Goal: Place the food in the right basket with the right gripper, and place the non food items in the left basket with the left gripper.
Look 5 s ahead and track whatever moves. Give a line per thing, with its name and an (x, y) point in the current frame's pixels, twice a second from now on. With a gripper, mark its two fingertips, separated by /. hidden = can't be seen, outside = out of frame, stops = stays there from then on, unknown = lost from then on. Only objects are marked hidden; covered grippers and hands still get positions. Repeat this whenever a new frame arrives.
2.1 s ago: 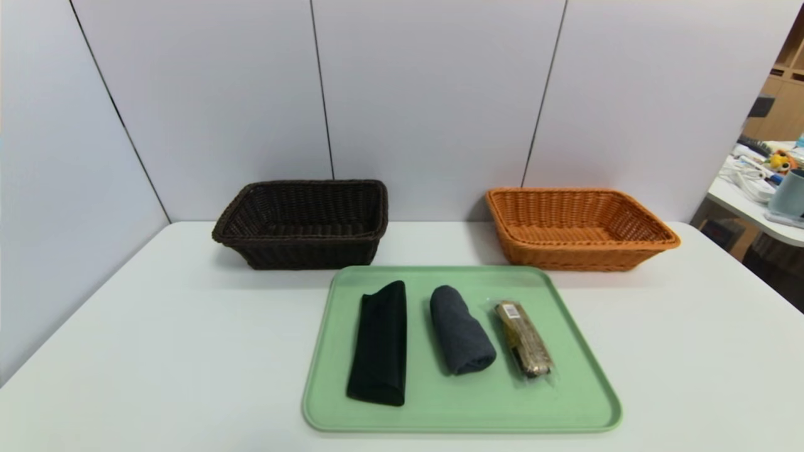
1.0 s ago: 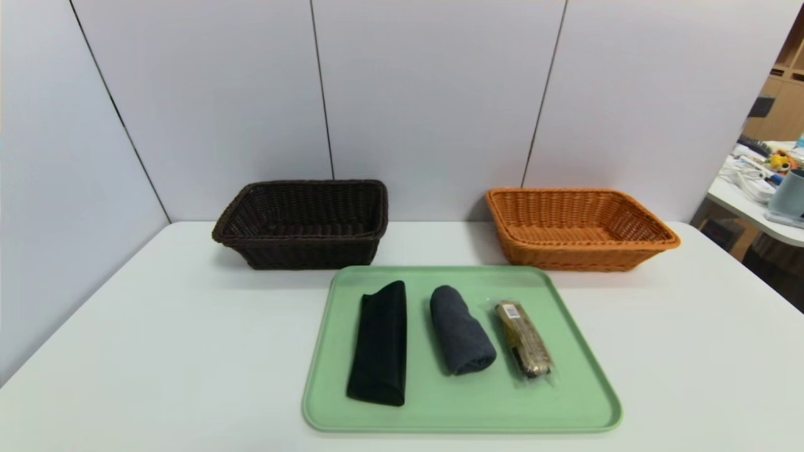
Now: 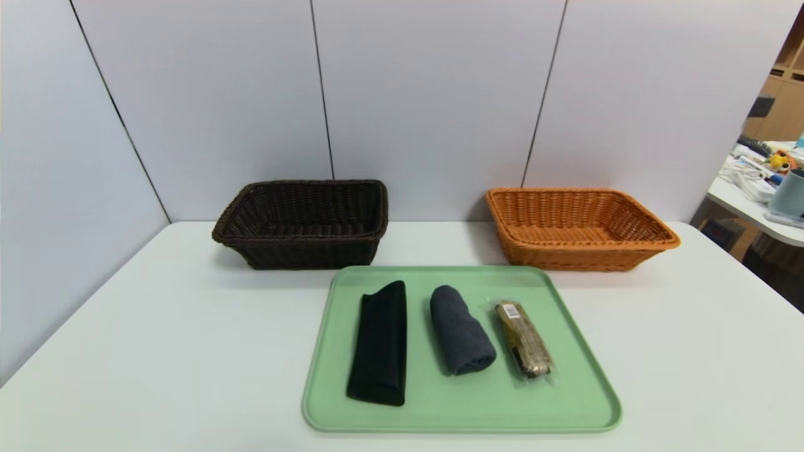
robot's left gripper: outside outside/(63, 451) (29, 343)/(109, 362) (118, 304)/(183, 325) (159, 282)/(213, 313) (177, 273)/(227, 302) (254, 269)/(293, 301) (333, 283)/(382, 314) (351, 286)/(410, 306) (353, 290)/(415, 299) (356, 307)/(416, 311)
robot's right gripper: outside outside (763, 372)/outside (706, 352)/(769, 335) (707, 363)/(766, 341) (690, 336)/(748, 316) (657, 317)/(707, 292) (621, 319)/(665, 289) (609, 301)/(653, 273) stops

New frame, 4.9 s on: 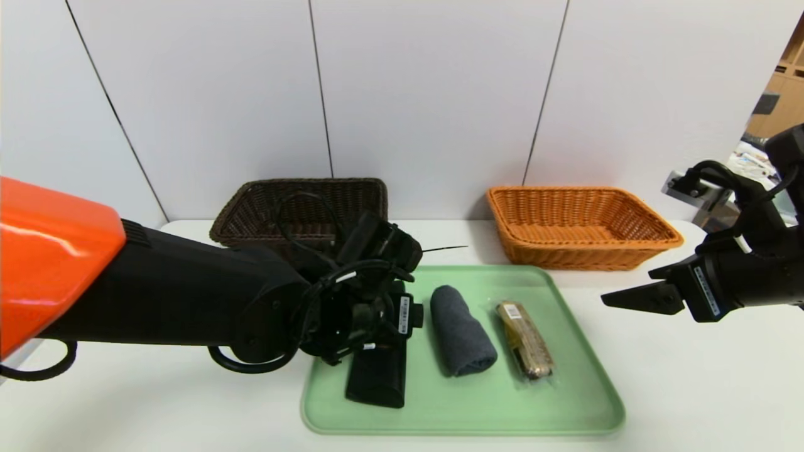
black glasses case: (379, 344) (379, 344) (379, 344) (374, 345) (368, 321) (339, 264) (312, 222) (303, 192) (308, 191) (308, 196) (310, 201)
robot's left gripper: (356, 305)/(417, 309) (355, 318)/(414, 321) (357, 320)/(411, 323) (369, 325)/(396, 326) (364, 296)/(384, 298) (314, 213)/(330, 218) (301, 187)/(312, 196) (307, 166)/(315, 176) (313, 172)/(318, 183) (314, 175)/(319, 184) (318, 182)/(322, 191)
robot's right gripper: (607, 296)/(651, 270) (606, 295)/(651, 270) (606, 296)/(650, 271) (606, 296)/(651, 271) (609, 296)/(654, 271) (611, 297)/(657, 272) (614, 301)/(660, 277) (613, 307)/(659, 282) (615, 317)/(660, 292) stops

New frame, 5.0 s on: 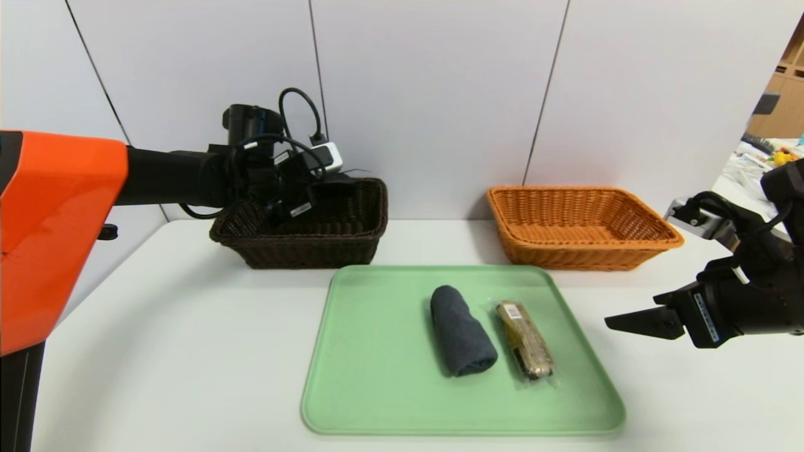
black glasses case: (310, 201) (309, 209) (318, 222) (319, 225) (319, 225) hidden hidden (319, 226) (319, 226) (319, 226) hidden
rolled grey towel: (461, 330) (461, 330) (461, 330) (461, 330) (461, 330) (461, 330) (461, 330) (461, 330) (461, 330) hidden (418, 265)
robot's left gripper: (318, 182)/(322, 191) (313, 170)/(326, 198) (310, 141)/(335, 179) (347, 161)/(388, 198) (379, 230)/(437, 264) (413, 267)/(479, 293) (417, 291)/(481, 310) (418, 305)/(480, 322) (427, 310)/(474, 322) (447, 307)/(453, 308) (401, 247)/(407, 248)

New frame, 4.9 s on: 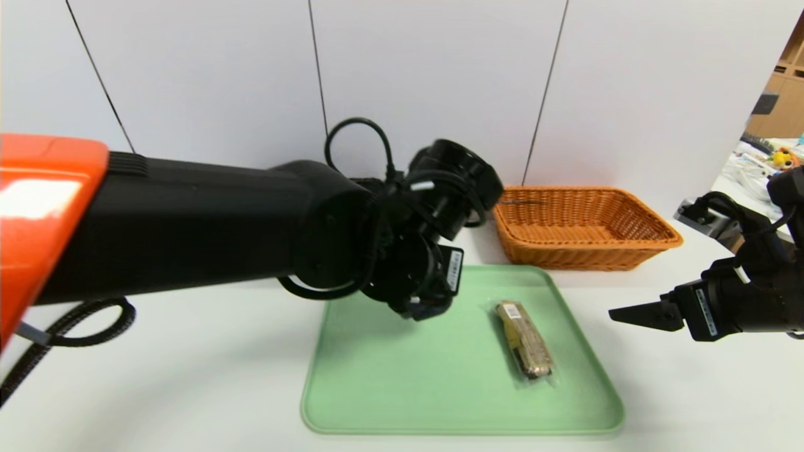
rolled grey towel: (430, 275) (343, 202) (312, 170) (310, 177) (308, 190) (308, 191) (308, 189) (318, 196) (329, 203) stops
robot's left gripper: (414, 259)/(419, 260) (330, 184)/(335, 186) (307, 153)/(310, 156) (318, 171)/(320, 175) (308, 183)/(310, 187) (309, 183)/(310, 187) (308, 182)/(310, 186) (304, 173)/(312, 194) (299, 161)/(315, 196) (288, 155)/(324, 188) (277, 238)/(328, 266)
robot's right gripper: (614, 311)/(662, 294) (610, 301)/(658, 284) (610, 306)/(657, 290) (608, 310)/(655, 294) (607, 313)/(654, 297) (607, 314)/(654, 298) (607, 314)/(655, 298) (607, 314)/(654, 297) (606, 314)/(653, 297) (603, 308)/(651, 295) (577, 302)/(624, 288)

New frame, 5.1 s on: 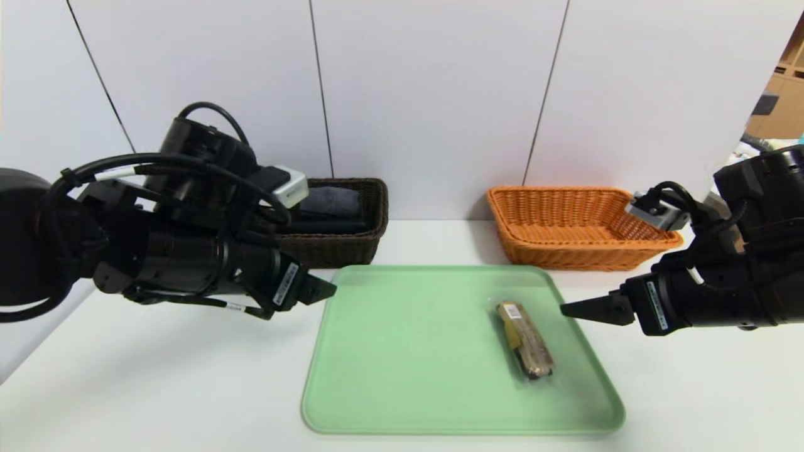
wrapped snack bar: (524, 339) (524, 339) (524, 339) (524, 339) (524, 339) (524, 339) (521, 339) (519, 326) (539, 267) (583, 202) (611, 185)
robot's left gripper: (280, 258)/(333, 285) (302, 295)/(361, 320) (305, 300)/(364, 326) (307, 301)/(365, 327) (309, 304)/(367, 331) (311, 309)/(369, 336) (311, 309)/(369, 336) (310, 307)/(368, 335) stops
robot's right gripper: (566, 305)/(613, 289) (535, 304)/(584, 284) (508, 317)/(567, 303) (502, 334)/(560, 319) (498, 343)/(556, 326) (496, 347)/(554, 327) (505, 346)/(539, 334) (518, 338)/(524, 336) (537, 276)/(543, 275) (586, 195)/(592, 195) (614, 190)/(620, 188)

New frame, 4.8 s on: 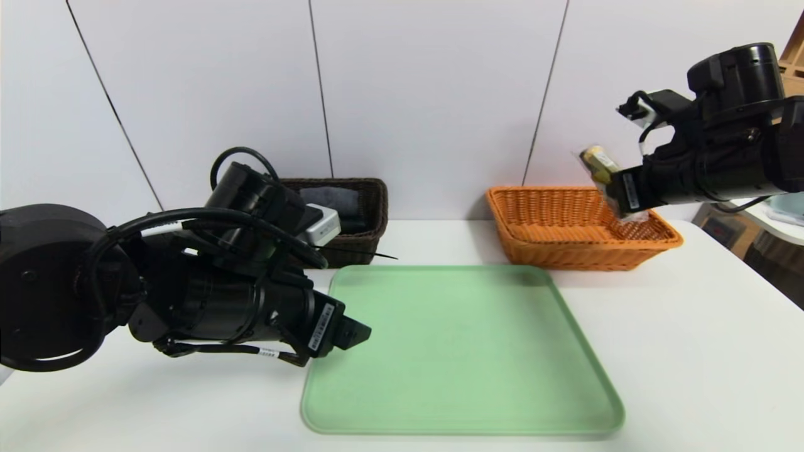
wrapped snack bar: (613, 183) (609, 187) (604, 191) (592, 189) (587, 195) (580, 205) (572, 216) (565, 223) stops
robot's left gripper: (309, 300)/(367, 328) (308, 301)/(367, 329) (308, 302)/(367, 329) (306, 306)/(365, 334) (305, 308)/(364, 335) (304, 310)/(363, 337) (303, 312)/(362, 339) (303, 313)/(362, 340) (304, 312)/(363, 339) (299, 304)/(360, 331) (265, 278)/(330, 304)
robot's right gripper: (611, 188)/(617, 186) (616, 189)/(621, 186) (615, 195)/(618, 190) (602, 193)/(603, 188) (593, 202)/(595, 197) (587, 205)/(588, 201) (580, 217)/(581, 213) (575, 225)/(583, 201) (574, 219)/(591, 184) (587, 200)/(617, 163) (620, 202)/(670, 175)

